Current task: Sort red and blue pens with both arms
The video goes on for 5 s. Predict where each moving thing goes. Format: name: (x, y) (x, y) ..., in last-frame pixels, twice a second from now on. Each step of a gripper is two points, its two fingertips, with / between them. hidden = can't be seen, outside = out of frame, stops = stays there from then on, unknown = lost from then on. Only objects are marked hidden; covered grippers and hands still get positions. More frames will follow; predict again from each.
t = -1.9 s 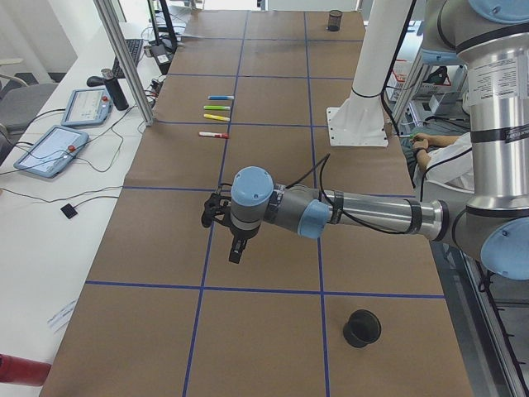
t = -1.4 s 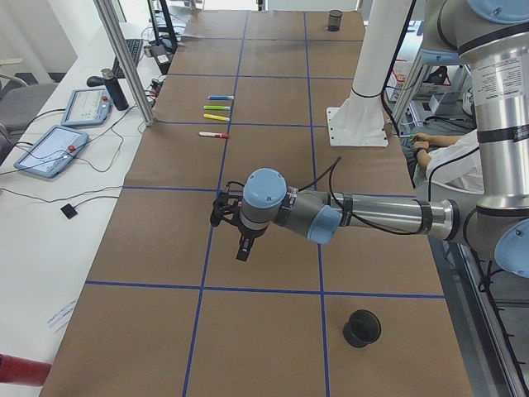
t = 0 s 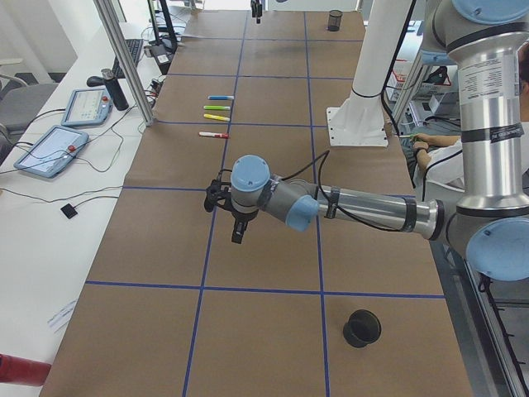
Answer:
white pen with red cap: (213, 135) (213, 135) (213, 135) (213, 135) (213, 135) (213, 135) (213, 135) (213, 135) (211, 137) (200, 175) (190, 212)
robot's left gripper: (238, 238)/(245, 212) (225, 190)/(233, 168) (220, 158)/(226, 140) (215, 141)/(221, 127) (212, 141)/(218, 128) (217, 143)/(222, 132) (220, 143)/(224, 133) (222, 140)/(223, 137) (221, 139)/(222, 137) (206, 157)/(207, 154) (189, 196)/(190, 193)
robot's right gripper: (259, 30)/(255, 24) (258, 35)/(254, 29) (259, 36)/(256, 30) (260, 37)/(257, 31) stops

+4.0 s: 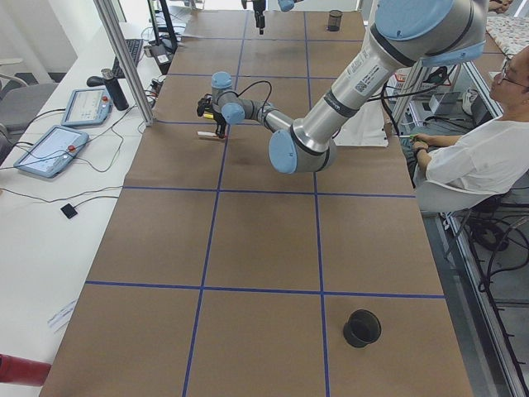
white pen with red cap: (212, 134) (201, 171) (191, 209) (180, 246) (204, 282) (229, 317) (270, 320) (315, 316) (360, 312) (370, 315) (372, 319)
robot's left gripper: (221, 138)/(222, 136) (208, 154)/(209, 152) (189, 191)/(190, 188) (194, 246)/(195, 242) (205, 292)/(206, 287) (241, 321)/(241, 315) (287, 320)/(284, 314) (343, 312)/(338, 307) (368, 303)/(363, 299) (386, 303)/(381, 299) (389, 309)/(383, 306)
robot's right gripper: (262, 40)/(258, 34) (262, 40)/(258, 34) (262, 40)/(258, 34) (262, 42)/(259, 35) (259, 46)/(258, 39) (259, 51)/(259, 44) (260, 55)/(260, 48) stops

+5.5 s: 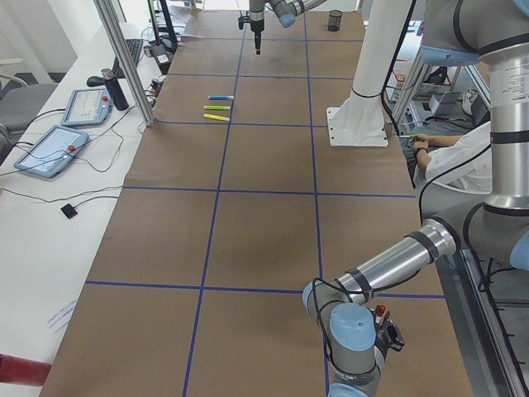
blue pen: (221, 98) (221, 98) (221, 98) (221, 98) (221, 98) (221, 98) (221, 98) (221, 97) (221, 95) (221, 94) (228, 76)
robot's left gripper: (386, 312)/(380, 308) (378, 327)/(356, 311) (344, 354)/(322, 326) (285, 356)/(273, 321) (262, 350)/(254, 314) (262, 349)/(254, 314) (262, 348)/(254, 313) (262, 347)/(254, 311) (262, 347)/(254, 312) (262, 345)/(254, 310) (259, 341)/(252, 306)
robot's right gripper: (258, 60)/(259, 52) (256, 62)/(257, 54) (250, 79)/(253, 71) (236, 90)/(240, 82) (226, 96)/(230, 88) (225, 101)/(229, 94) (226, 103)/(229, 97) (227, 103)/(230, 99) (229, 104)/(231, 100) (230, 103)/(231, 102) (229, 84)/(230, 83)

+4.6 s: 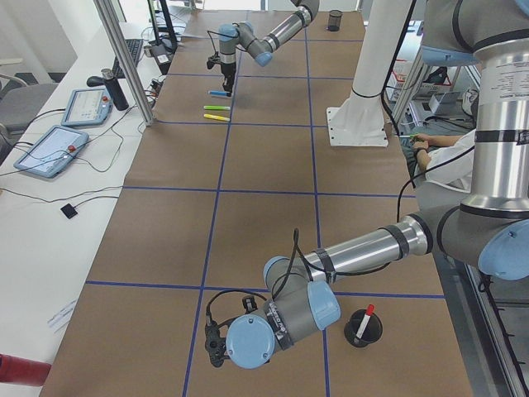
blue pen: (221, 93) (230, 70) (240, 47) (253, 29) (273, 25) (292, 20) (307, 11) (323, 2) (331, 4) (339, 6) (338, 12)
robot's left gripper: (261, 344)/(253, 309) (259, 339)/(251, 305) (256, 336)/(249, 301) (241, 306)/(240, 273) (217, 269)/(222, 240) (208, 255)/(214, 227) (200, 243)/(207, 216) (197, 237)/(206, 210) (195, 236)/(205, 210) (193, 230)/(203, 205) (192, 229)/(203, 204)
robot's right gripper: (229, 101)/(230, 99) (230, 76)/(231, 75) (239, 50)/(240, 49) (262, 37)/(263, 35) (286, 34)/(286, 33) (298, 22)/(297, 21) (313, 7)/(313, 6) (333, 2)/(333, 1) outside (346, 5)/(346, 4) (344, 8)/(344, 7)

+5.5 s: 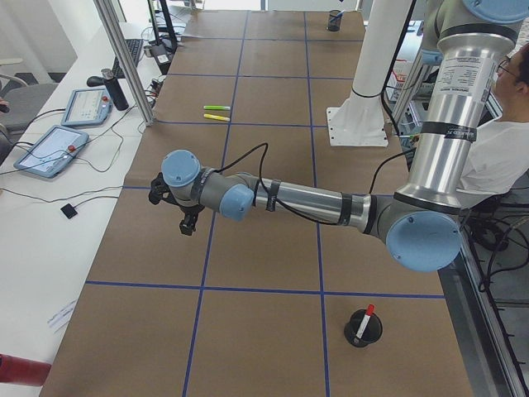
robot's left gripper: (192, 229)/(202, 204) (193, 233)/(203, 207) (199, 246)/(208, 220) (206, 265)/(214, 238) (213, 270)/(220, 243) (217, 258)/(222, 230) (217, 252)/(222, 225) (225, 260)/(230, 233) (232, 259)/(236, 232) (231, 256)/(237, 229) (230, 254)/(236, 227)
robot's right gripper: (341, 11)/(342, 8) (321, 12)/(322, 8) (297, 16)/(295, 12) (278, 14)/(277, 8) (268, 16)/(267, 9) (262, 22)/(261, 16) stops

